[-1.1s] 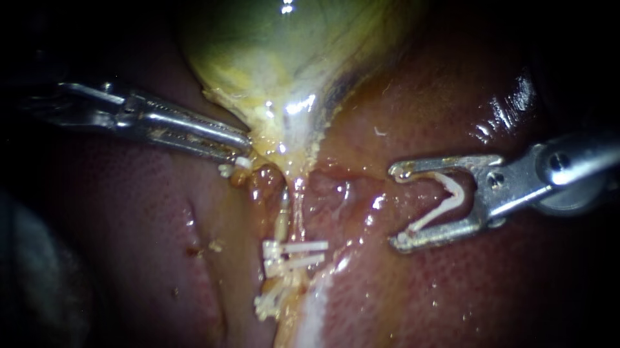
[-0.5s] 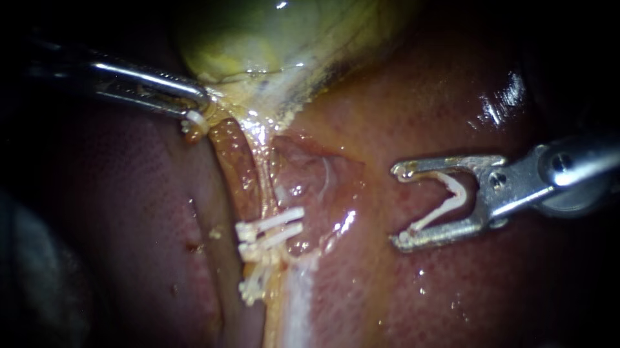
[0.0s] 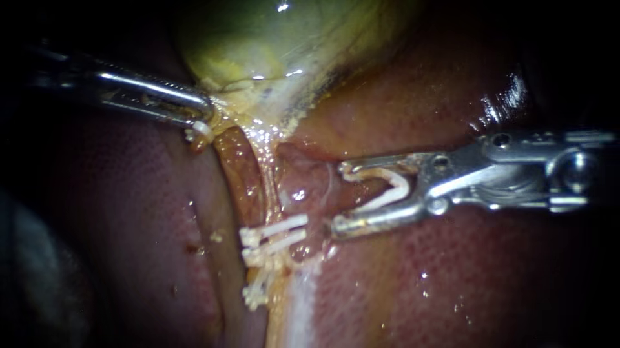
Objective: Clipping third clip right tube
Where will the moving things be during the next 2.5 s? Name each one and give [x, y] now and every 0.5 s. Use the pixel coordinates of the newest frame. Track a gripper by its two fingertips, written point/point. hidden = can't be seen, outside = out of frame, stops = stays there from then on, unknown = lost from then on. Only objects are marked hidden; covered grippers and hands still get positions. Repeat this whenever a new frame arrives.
white surgical clip: [378, 195] [314, 177] [276, 163] [258, 153] [249, 145] [254, 146]
right gripper: [340, 169]/[326, 229] [285, 160]/[266, 203] [258, 146]/[223, 181] [235, 140]/[203, 166] [214, 140]/[204, 153] [218, 141]/[207, 154]

